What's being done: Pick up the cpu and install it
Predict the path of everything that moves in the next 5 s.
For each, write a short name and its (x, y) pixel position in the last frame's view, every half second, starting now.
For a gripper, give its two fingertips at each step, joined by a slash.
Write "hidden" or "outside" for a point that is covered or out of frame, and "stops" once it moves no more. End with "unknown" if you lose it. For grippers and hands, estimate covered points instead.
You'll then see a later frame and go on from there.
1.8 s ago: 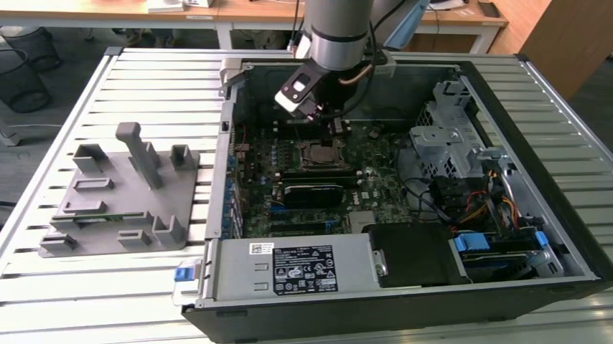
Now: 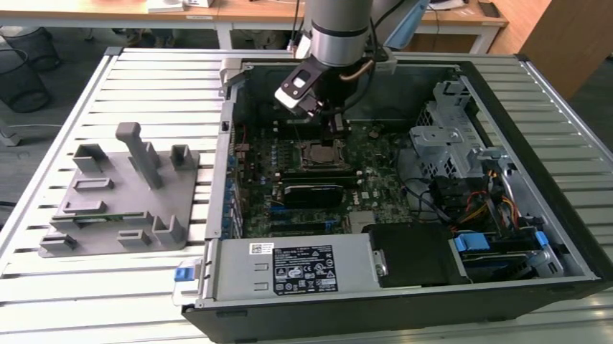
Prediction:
gripper: (326, 149)/(326, 148) (326, 147)/(326, 147) (327, 145)/(327, 145) (327, 143)/(327, 142) (327, 140)/(327, 140) (328, 138)/(328, 138) (328, 135)/(328, 135) stops

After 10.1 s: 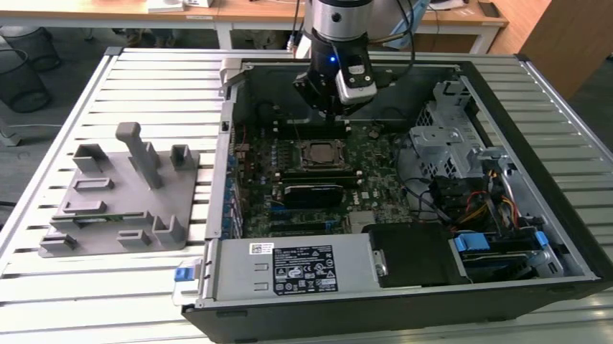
gripper: (330, 132)/(329, 132) (329, 132)/(329, 132) (329, 132)/(329, 132) (327, 131)/(327, 130) (325, 129)/(325, 129) (325, 129)/(324, 129) (324, 130)/(324, 130) (320, 130)/(320, 130) (316, 130)/(316, 130) (308, 130)/(307, 131) (301, 131)/(300, 131)

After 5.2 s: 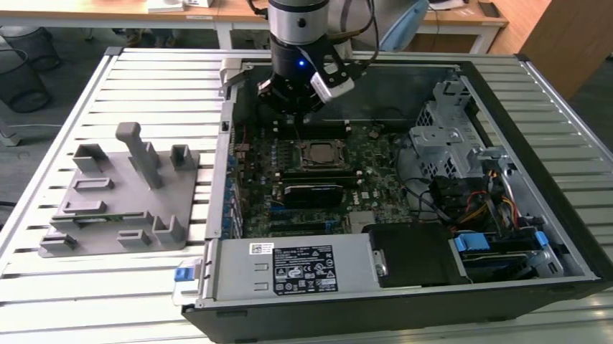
thin metal CPU socket lever: (297, 133) (297, 133) (297, 133) (297, 133) (297, 133) (297, 133) (298, 133) (299, 132) (304, 132) (310, 133) (315, 134)

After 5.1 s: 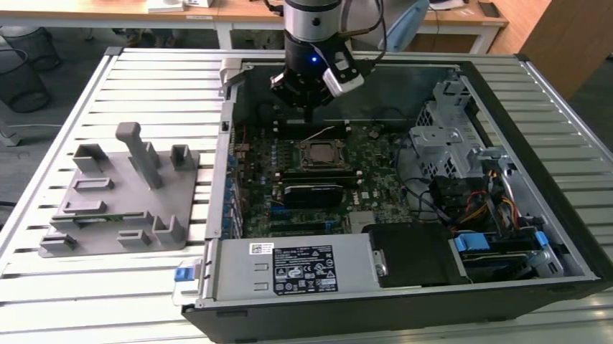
gripper: (308, 124)/(307, 124) (308, 121)/(308, 121) (309, 123)/(309, 123) (311, 126)/(310, 126) (312, 127)/(312, 127) (314, 128)/(313, 128) (315, 129)/(315, 130) stops

